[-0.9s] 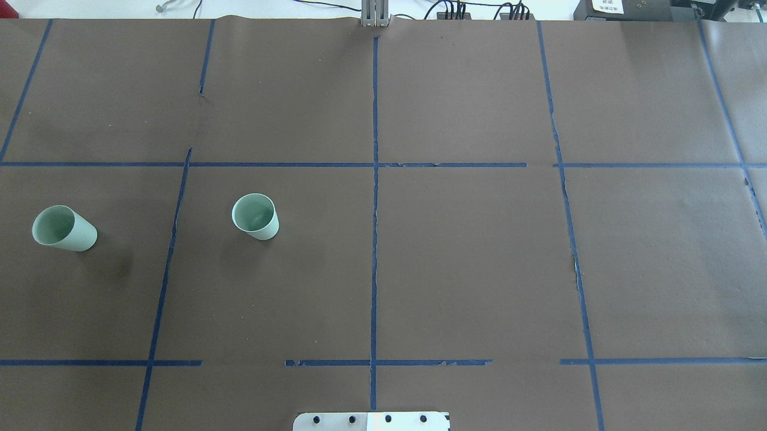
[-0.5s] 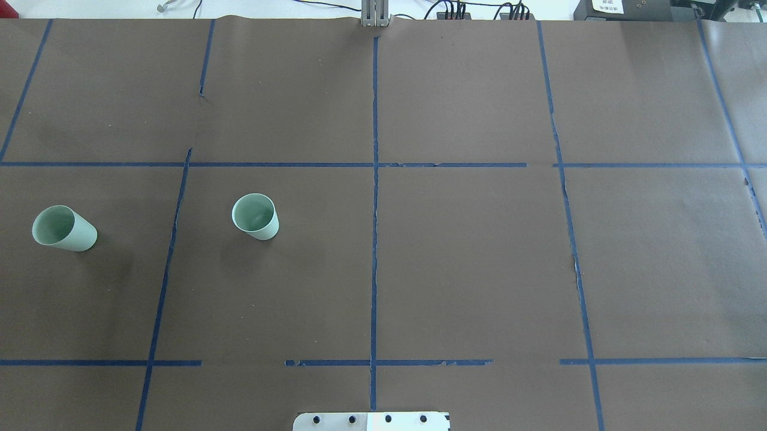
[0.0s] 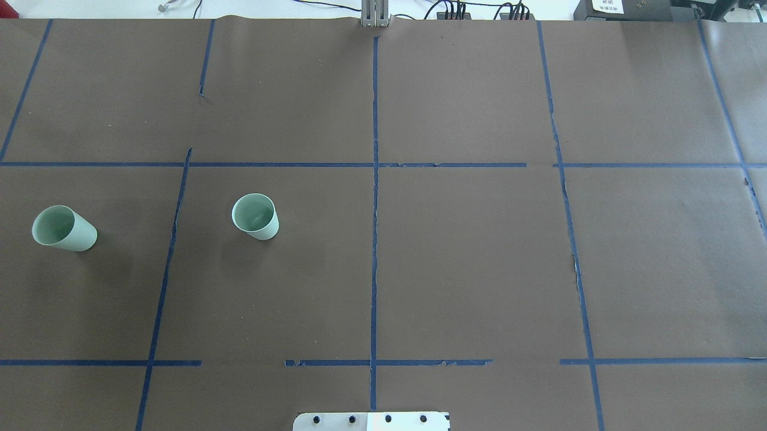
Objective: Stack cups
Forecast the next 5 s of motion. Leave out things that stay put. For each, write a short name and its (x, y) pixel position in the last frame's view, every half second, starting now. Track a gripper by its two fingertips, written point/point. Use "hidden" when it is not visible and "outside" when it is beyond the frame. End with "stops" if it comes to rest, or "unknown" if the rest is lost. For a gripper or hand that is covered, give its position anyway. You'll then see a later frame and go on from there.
mint green cup: (65, 229) (65, 229) (65, 229) (65, 229) (65, 229) (65, 229) (60, 220) (46, 186) (124, 163) (201, 176) (231, 191)
black robot gripper: outside outside outside outside outside (58, 229)/(30, 232) (44, 223)/(34, 224) (27, 190)/(20, 193) (104, 169)/(98, 172) (182, 182)/(176, 186) (213, 194)/(203, 198)

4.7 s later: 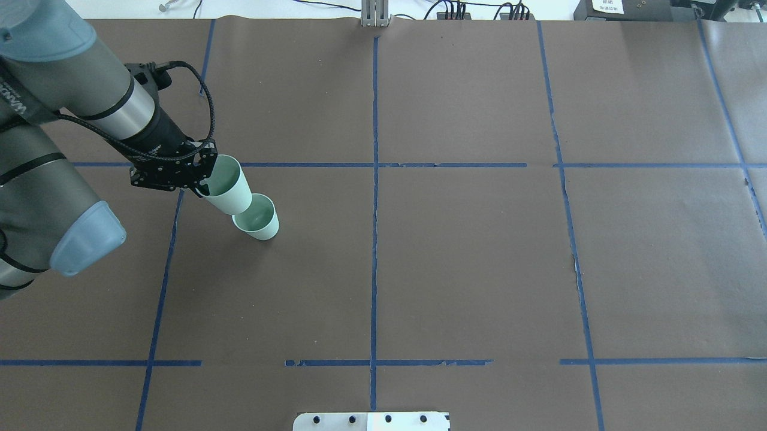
mint green cup: (224, 184) (235, 195) (246, 205) (253, 212) stops
black robot gripper: (206, 190)/(199, 194) (217, 195)/(205, 200) (228, 200)/(211, 207) (236, 198)/(205, 208) (218, 172)/(164, 188) (125, 125)/(68, 132) outside outside outside outside outside

